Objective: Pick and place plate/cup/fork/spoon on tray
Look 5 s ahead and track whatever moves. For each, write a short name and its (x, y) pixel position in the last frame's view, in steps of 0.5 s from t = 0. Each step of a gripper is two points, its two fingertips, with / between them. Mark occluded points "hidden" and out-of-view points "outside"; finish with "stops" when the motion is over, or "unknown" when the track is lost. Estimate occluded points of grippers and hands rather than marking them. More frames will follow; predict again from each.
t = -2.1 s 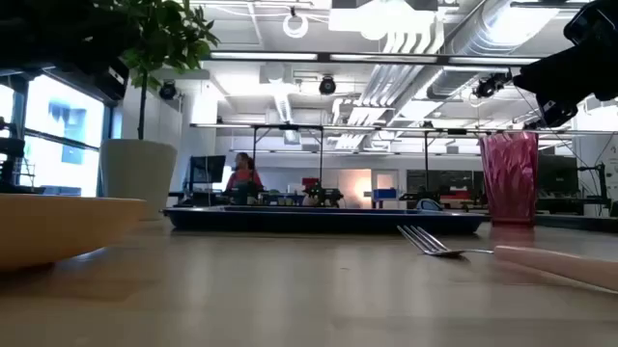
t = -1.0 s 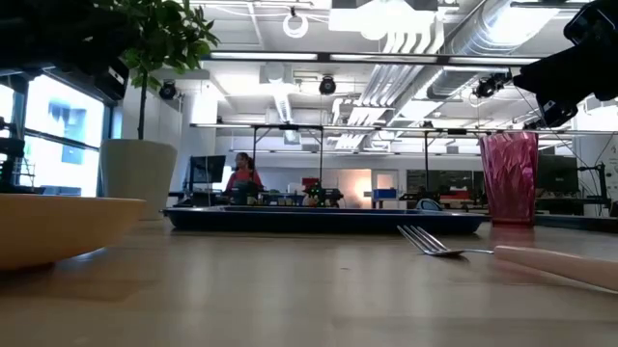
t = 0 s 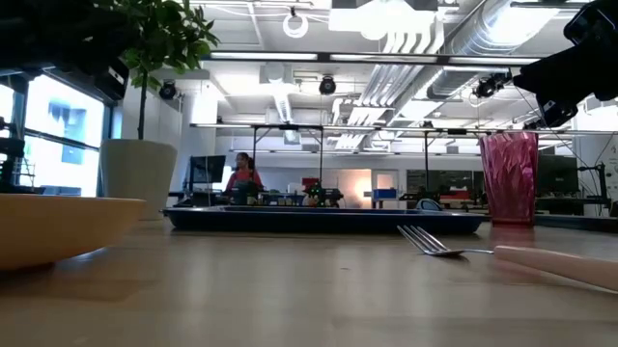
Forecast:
robot's left gripper: (139, 33)/(129, 22) (139, 33)/(130, 22) (139, 33)/(130, 22) (141, 35)/(132, 23) (143, 38)/(135, 24) (146, 27)/(140, 13) (150, 28)/(144, 14) stops
robot's right gripper: (521, 74)/(514, 81) (521, 74)/(514, 81) (521, 74)/(514, 81) (518, 75)/(512, 82) (515, 33)/(510, 44) (511, 5)/(507, 16) outside outside outside outside/(502, 3) outside

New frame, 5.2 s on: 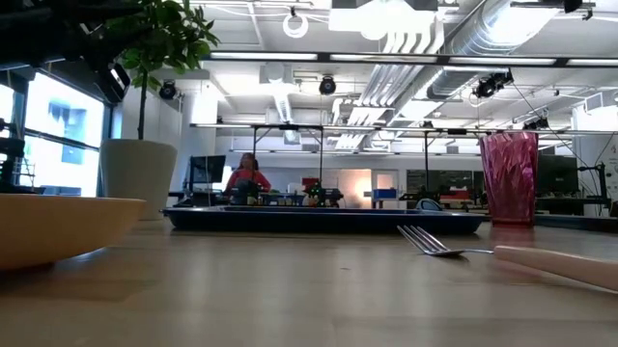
pink translucent cup: (510, 178) (510, 178) (510, 178) (510, 178) (510, 178) (510, 178) (510, 178) (510, 177) (489, 159) (458, 133) (412, 101)
robot's left gripper: (152, 25)/(145, 11) (152, 26)/(145, 11) (152, 26)/(145, 11) (153, 36)/(147, 22) (153, 37)/(147, 23) (153, 37)/(147, 23) (153, 37)/(147, 23) (153, 37)/(147, 23) (153, 37)/(147, 24) (153, 46)/(147, 32) (153, 46)/(147, 33)
robot's right gripper: outside outside (463, 18)/(475, 26) (463, 66)/(478, 72) (472, 107)/(488, 109) (477, 137)/(493, 136) (480, 149)/(489, 148) (485, 149)/(486, 148) (482, 141)/(482, 141) (444, 97)/(444, 97) (411, 74)/(411, 74)

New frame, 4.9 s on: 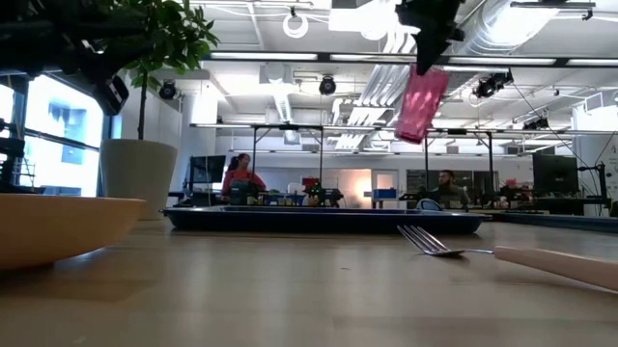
pink translucent cup: (421, 104) (395, 109) (395, 139) (396, 169) (394, 178) stops
robot's left gripper: (153, 46)/(147, 33) (154, 48)/(148, 34) (154, 48)/(148, 34) (154, 48)/(148, 34) (154, 48)/(148, 34) (154, 48)/(148, 34) (154, 48)/(148, 34) (154, 32)/(147, 17) outside outside (94, 47)/(77, 27)
robot's right gripper: (418, 76)/(418, 76) (402, 88)/(402, 88) (403, 127)/(403, 127) (391, 145)/(391, 145) (387, 149)/(387, 149) (385, 149)/(387, 149) (383, 144)/(387, 144) (367, 98)/(372, 100) (340, 42)/(346, 47) (325, 5)/(331, 12) (324, 2)/(330, 10)

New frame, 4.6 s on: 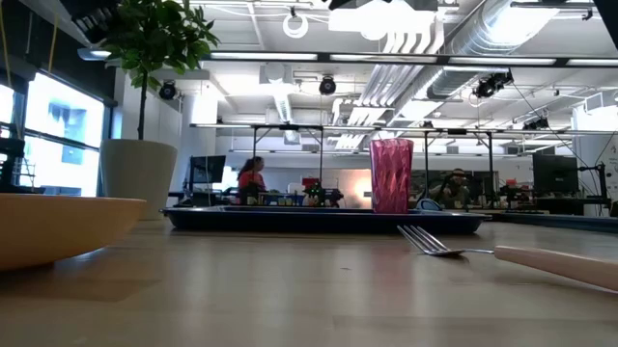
orange plate: (50, 229) (50, 229) (50, 229) (50, 229) (50, 229) (50, 229) (59, 222) (71, 216) (116, 209) (293, 143) (306, 156)
robot's left gripper: (115, 6)/outside (91, 54)/(74, 35) (101, 99)/(89, 86) (89, 152)/(66, 141) (89, 186)/(64, 179) (81, 220)/(51, 218) (73, 232)/(62, 232) (95, 203)/(95, 203) (157, 180)/(157, 180) (246, 129)/(246, 129) (254, 137)/(254, 137)
robot's right gripper: (325, 3)/(331, 10) (324, 2)/(330, 10) (324, 3)/(330, 10) (324, 3)/(330, 10) (324, 3)/(330, 10) (324, 4)/(330, 11) (324, 4)/(330, 11) (324, 2)/(329, 10) outside outside outside

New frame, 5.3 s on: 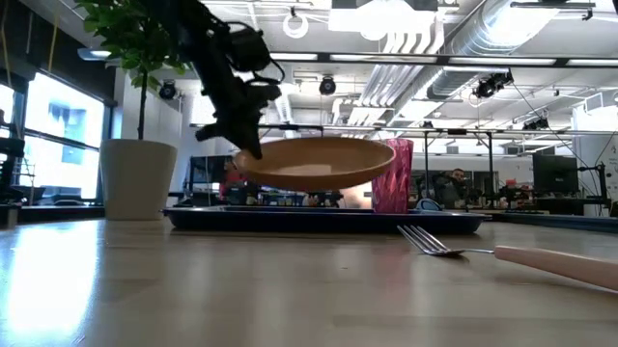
orange plate: (314, 164) (321, 193) (318, 197) (317, 198) (317, 198) (319, 199) (323, 204) (325, 206) stops
robot's left gripper: (260, 161)/(260, 161) (261, 191)/(261, 191) (258, 193)/(258, 193) (258, 193)/(258, 193) (258, 193)/(258, 193) (258, 194)/(258, 194) (261, 201)/(261, 201) (261, 205)/(263, 204) (258, 206)/(264, 203) (251, 206)/(259, 202) (255, 180)/(263, 176)
robot's right gripper: outside outside/(357, 3) (354, 2)/(360, 6) (355, 3)/(360, 6) (355, 3)/(360, 6) (354, 3)/(360, 6) (354, 3)/(360, 6) (355, 4)/(360, 7) stops

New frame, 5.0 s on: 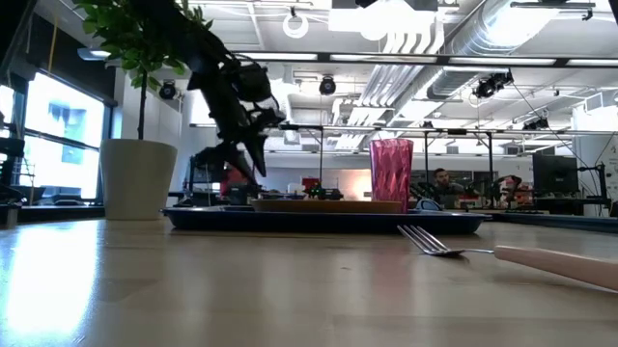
robot's left gripper: (255, 180)/(263, 176) (263, 122)/(269, 117) (259, 88)/(263, 81) (249, 92)/(252, 85) (250, 92)/(252, 85) (250, 92)/(252, 85) (250, 92)/(253, 85) (250, 92)/(253, 85) (250, 92)/(253, 85) (250, 92)/(253, 85) (245, 94)/(248, 87)
robot's right gripper: (358, 7)/(363, 10) (379, 13)/(385, 18) outside outside outside (362, 7)/(372, 17) (478, 48)/(489, 53) (473, 99)/(500, 112) (483, 163)/(514, 179) (484, 237)/(518, 247) (509, 277)/(524, 279)

